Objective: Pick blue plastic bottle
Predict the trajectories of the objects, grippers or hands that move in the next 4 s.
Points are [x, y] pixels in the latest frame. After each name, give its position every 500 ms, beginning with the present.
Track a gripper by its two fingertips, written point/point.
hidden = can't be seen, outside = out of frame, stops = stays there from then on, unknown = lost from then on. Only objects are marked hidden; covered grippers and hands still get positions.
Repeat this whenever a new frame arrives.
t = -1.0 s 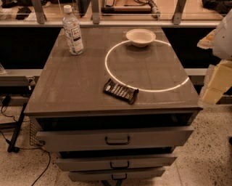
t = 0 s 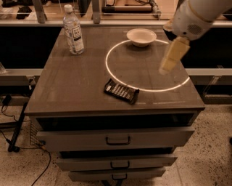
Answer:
robot gripper: [163, 73]/[162, 65] [137, 58]/[137, 50] [125, 51]/[125, 44] [111, 47]/[113, 39] [96, 43]/[98, 35] [79, 39]/[82, 32] [63, 35]/[66, 28] [59, 32]/[63, 27] [56, 30]/[59, 27]

